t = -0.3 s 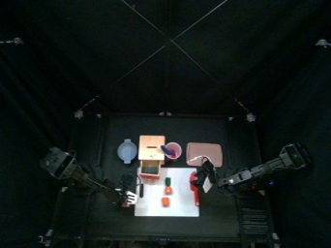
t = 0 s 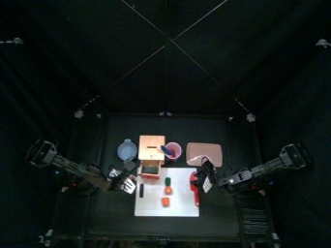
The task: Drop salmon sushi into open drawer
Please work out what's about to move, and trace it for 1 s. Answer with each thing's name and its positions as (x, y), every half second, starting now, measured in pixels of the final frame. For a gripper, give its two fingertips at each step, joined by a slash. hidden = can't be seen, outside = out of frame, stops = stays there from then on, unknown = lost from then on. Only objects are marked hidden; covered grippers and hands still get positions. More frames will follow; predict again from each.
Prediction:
salmon sushi: (133, 180) (145, 167) (147, 169)
left gripper: (132, 182)/(136, 177) (145, 170)/(146, 164) (147, 172)/(148, 166)

